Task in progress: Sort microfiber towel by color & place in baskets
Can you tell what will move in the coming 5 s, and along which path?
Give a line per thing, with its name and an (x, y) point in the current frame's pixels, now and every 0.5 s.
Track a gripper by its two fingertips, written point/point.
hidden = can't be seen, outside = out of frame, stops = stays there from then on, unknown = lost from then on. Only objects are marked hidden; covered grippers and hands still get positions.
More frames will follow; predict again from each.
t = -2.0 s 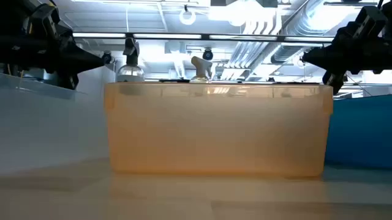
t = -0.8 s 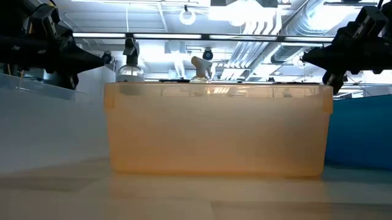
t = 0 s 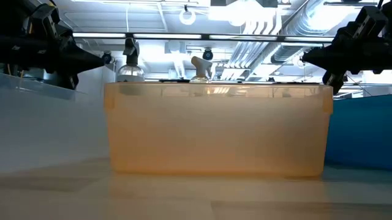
robot's left gripper: (104, 64)/(104, 64) (104, 64)/(104, 64) (104, 64)/(104, 64) (108, 53)/(108, 53) outside (57, 56)/(65, 53) (53, 88)/(60, 90) (55, 103)/(60, 105) (50, 105)/(51, 105) (82, 1)/(82, 1) outside
robot's right gripper: (304, 58)/(304, 58) (304, 58)/(304, 58) (304, 37)/(304, 37) (284, 9)/(284, 9) (251, 4)/(251, 4) (246, 12)/(249, 16) (248, 18)/(253, 23) stops

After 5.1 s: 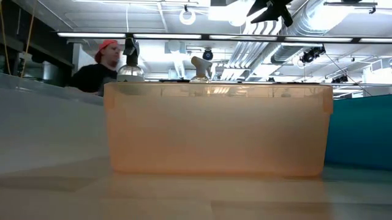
green microfiber towel: hidden (126, 19) (39, 37) (43, 87) (44, 111) (44, 117) stops
yellow microfiber towel: hidden hidden hidden hidden hidden hidden hidden hidden hidden (274, 52) (336, 40)
robot's left gripper: outside outside outside outside (40, 80)/(40, 79) (68, 51)/(55, 29) (111, 32)/(109, 16) (117, 16)/outside (126, 3)/outside outside outside
robot's right gripper: (247, 16)/(252, 22) (248, 20)/(253, 25) (249, 20)/(253, 26) (249, 21)/(253, 26) (249, 21)/(253, 26) (246, 18)/(250, 24) (272, 55)/(278, 60) (264, 107)/(275, 111) (259, 111)/(262, 112) outside outside

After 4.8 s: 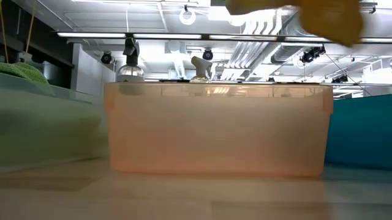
yellow microfiber towel: (314, 12) (371, 81) (378, 109) (375, 123) stops
pink microfiber towel: hidden hidden hidden hidden hidden hidden hidden hidden hidden (121, 32) (148, 22)
robot's left gripper: outside outside outside outside (99, 40)/(111, 36) (99, 75)/(112, 76) (96, 116)/(111, 115) (94, 122)/(109, 120) (106, 118)/(106, 118) (124, 20)/(124, 20) outside
robot's right gripper: outside outside (388, 71)/(391, 79) (354, 33)/(358, 58) (276, 33)/(285, 50) (263, 34)/(271, 50) (261, 37)/(271, 52) (261, 37)/(271, 52) (261, 38)/(271, 52) (260, 39)/(271, 53) (255, 38)/(265, 50)

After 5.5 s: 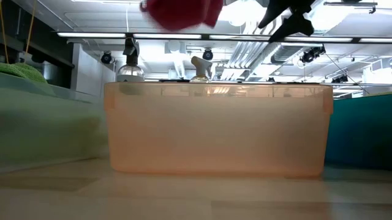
pink microfiber towel: (183, 10) (217, 55) (194, 75) (224, 79) (215, 86) (203, 133) stops
yellow microfiber towel: hidden hidden hidden hidden hidden hidden hidden hidden hidden (275, 55) (344, 69)
robot's left gripper: outside outside (201, 4)/(201, 4) (224, 15)/(222, 8) (209, 23)/(200, 2) (206, 17)/(190, 9) (181, 33)/(176, 17) outside outside outside outside
robot's right gripper: (260, 29)/(269, 42) (265, 28)/(274, 40) (265, 32)/(275, 42) (265, 31)/(274, 42) (265, 32)/(274, 42) (264, 31)/(273, 41) (291, 69)/(303, 73) (301, 116)/(313, 117) (290, 114)/(291, 114) outside outside

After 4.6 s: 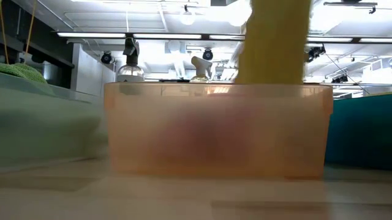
yellow microfiber towel: (275, 55) (369, 74) (367, 84) hidden hidden hidden (375, 109) stops
robot's left gripper: outside outside outside outside outside outside (140, 3)/outside (119, 33)/(125, 21) (74, 105)/(86, 102) (80, 127)/(89, 128) (101, 79)/(101, 79)
robot's right gripper: outside outside (373, 46)/(373, 46) (377, 109)/(377, 109) (375, 138)/(381, 141) (376, 82)/outside (318, 57)/(332, 69) (301, 65)/(313, 74) (291, 67)/(304, 75) stops

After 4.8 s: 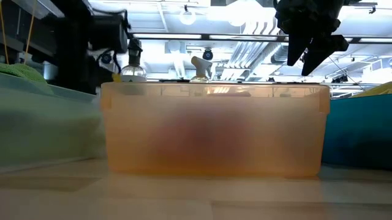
green microfiber towel: hidden hidden hidden (31, 42) (32, 55) (34, 69) (36, 83) (36, 91) stops
robot's left gripper: (82, 125)/(82, 125) outside outside outside outside (56, 27)/(56, 27) (36, 103)/(36, 103) (41, 116)/(34, 112) (63, 60)/(45, 48) (110, 32)/(119, 27) (109, 102)/(122, 99)
robot's right gripper: (290, 66)/(303, 75) (286, 64)/(299, 74) (280, 63)/(293, 72) (276, 63)/(288, 72) (267, 65)/(278, 73) (265, 65)/(276, 72) stops

